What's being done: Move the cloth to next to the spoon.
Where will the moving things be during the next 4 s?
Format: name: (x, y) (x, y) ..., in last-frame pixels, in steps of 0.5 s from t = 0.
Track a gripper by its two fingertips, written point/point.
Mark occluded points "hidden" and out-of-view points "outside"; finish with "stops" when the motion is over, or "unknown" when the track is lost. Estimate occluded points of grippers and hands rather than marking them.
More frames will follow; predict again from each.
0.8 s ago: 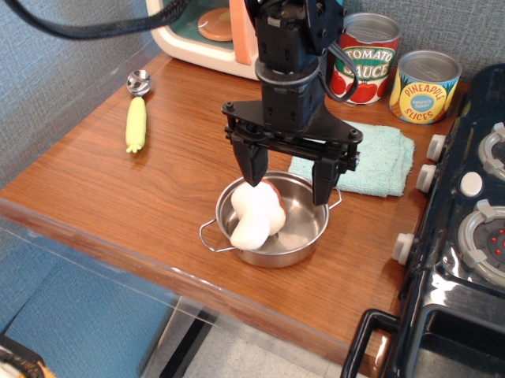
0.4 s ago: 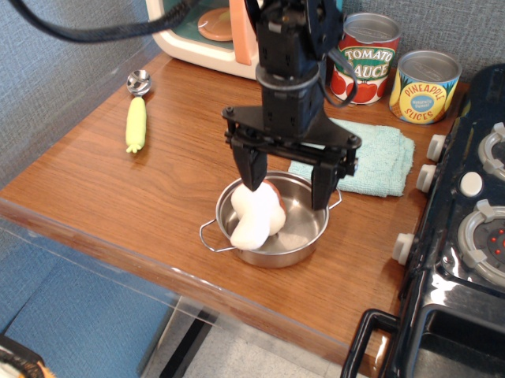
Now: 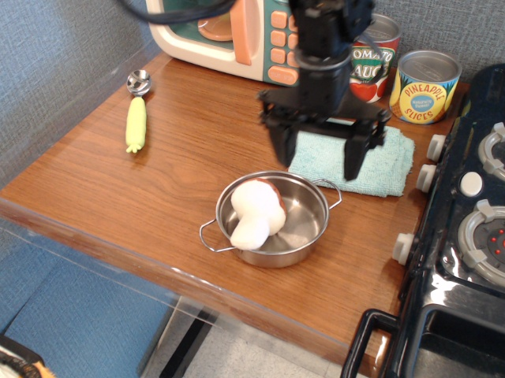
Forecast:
light blue cloth: (353, 157) (353, 157) (355, 151) (324, 143) (269, 133) (230, 124) (213, 121) stops
black robot gripper: (286, 165)/(350, 180) (301, 154)/(357, 165) (305, 147)/(357, 156) (275, 138)/(324, 148) (223, 127)/(269, 138) (185, 121)/(229, 129) (168, 110)/(213, 116) (165, 89)/(213, 94) (164, 78)/(212, 84)

